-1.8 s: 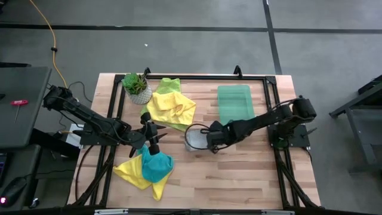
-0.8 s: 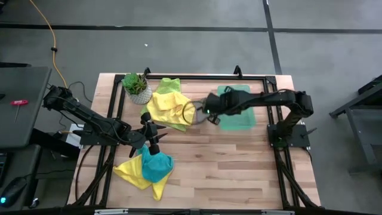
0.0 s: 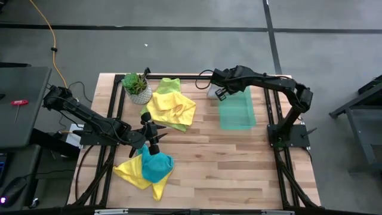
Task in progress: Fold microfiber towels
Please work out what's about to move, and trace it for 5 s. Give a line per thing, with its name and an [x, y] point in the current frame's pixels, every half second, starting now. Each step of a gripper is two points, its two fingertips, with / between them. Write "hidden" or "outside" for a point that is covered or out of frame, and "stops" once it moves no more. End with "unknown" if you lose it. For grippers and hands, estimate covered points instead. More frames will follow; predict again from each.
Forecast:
grey towel: [219, 92] [227, 93] [234, 93] [234, 93] [239, 91] [249, 98] [258, 105] [241, 89] [229, 84] [241, 93] [244, 101]
teal plastic tray: [236, 107] [238, 109] [243, 111] [243, 111] [246, 113] [247, 114] [247, 114] [247, 114] [247, 114] [247, 114] [249, 117]
robot's right gripper: [233, 87]/[233, 87] [239, 90]/[239, 90] [247, 91]/[247, 91] [246, 93]/[246, 93] [249, 90]/[249, 90] [259, 96]/[259, 96] [264, 108]/[264, 108] [239, 79]/[239, 79] [233, 85]/[233, 85] [249, 93]/[249, 93] [254, 102]/[254, 102]

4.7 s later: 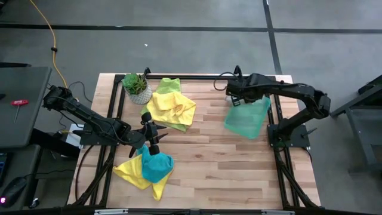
grey towel: [242, 96] [245, 105] [252, 109] stops
teal plastic tray: [247, 115] [251, 119] stops
robot's right gripper: [251, 97]/[251, 97] [258, 107]/[258, 107] [267, 112]/[267, 112] [269, 112]/[269, 112] [266, 110]/[268, 110] [260, 106]/[266, 104] [251, 107]/[252, 107] [247, 110]/[247, 110] [243, 107]/[243, 107] [228, 111]/[228, 111] [209, 135]/[209, 135]

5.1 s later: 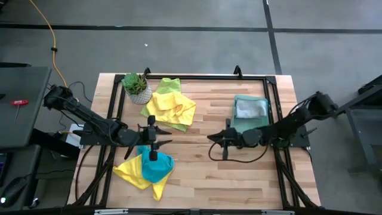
robot's left gripper: [172, 134]/[173, 140] [165, 136]/[165, 142] [164, 139]/[164, 145] [165, 138]/[165, 144] [170, 137]/[170, 146] [182, 133]/[184, 143] [180, 118]/[182, 127] [158, 115]/[161, 124] [152, 112]/[155, 121] [151, 112]/[153, 120] [152, 114]/[153, 118]

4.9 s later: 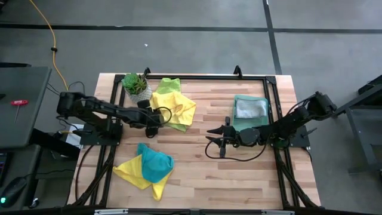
yellow towel: [171, 108] [171, 108] [171, 108] [174, 122] [176, 128] [176, 128] [177, 129] [181, 130] [189, 133] stops
green towel: [166, 106] [166, 106] [166, 106] [166, 106] [166, 106] [166, 106] [166, 106] [168, 106] [174, 108] stops
robot's left gripper: [151, 113]/[153, 117] [151, 114]/[152, 119] [153, 114]/[153, 115] [164, 131]/[164, 131] [161, 139]/[161, 139] [161, 138]/[161, 138] [162, 140]/[162, 140] [160, 131]/[160, 131] [164, 130]/[163, 132] [167, 133]/[165, 139] [168, 136]/[167, 142]
robot's right gripper: [205, 137]/[206, 132] [206, 137]/[206, 132] [206, 137]/[206, 132] [206, 138]/[206, 134] [208, 144]/[208, 139] [195, 141]/[195, 137] [193, 136]/[194, 132] [204, 136]/[204, 136] [216, 142]/[216, 142] stops

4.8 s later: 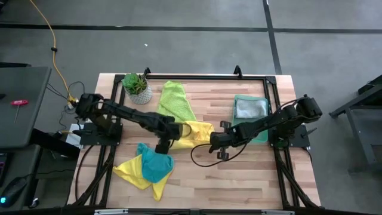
yellow towel: [191, 134] [191, 134] [191, 134] [191, 134] [192, 119] [193, 106] [191, 122] [190, 137] [190, 146] [190, 144] [190, 141]
robot's left gripper: [170, 136]/[168, 143] [168, 136]/[167, 142] [168, 138]/[167, 142] [167, 139]/[167, 139] [166, 106]/[166, 106] [160, 91]/[160, 91] [160, 112]/[160, 112] [159, 149]/[159, 149] [161, 168]/[161, 168] [161, 141]/[161, 141] [162, 133]/[162, 133]
robot's right gripper: [216, 141]/[216, 141] [216, 141]/[216, 141] [216, 141]/[216, 141] [218, 140]/[218, 140] [221, 115]/[221, 115] [227, 101]/[227, 101] [225, 120]/[225, 120] [222, 159]/[222, 159] [223, 174]/[223, 174] [217, 144]/[217, 144] [218, 135]/[218, 135]

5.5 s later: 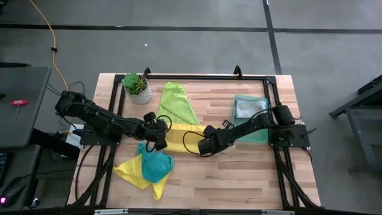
robot's left gripper: [164, 129]/[164, 129] [165, 127]/[165, 128] [165, 128]/[166, 134] [167, 144]/[167, 150] [166, 144]/[165, 150] [166, 144]/[165, 149] [166, 144]/[165, 150] [166, 146]/[165, 148] [169, 147]/[169, 147] [170, 135]/[170, 135] [170, 128]/[170, 128]
robot's right gripper: [219, 133]/[219, 133] [218, 130]/[218, 130] [218, 132]/[220, 126] [223, 146]/[225, 139] [219, 149]/[219, 143] [218, 156]/[218, 149] [215, 157]/[214, 150] [216, 156]/[216, 155] [221, 152]/[221, 152] [220, 140]/[220, 140] [220, 136]/[220, 136]

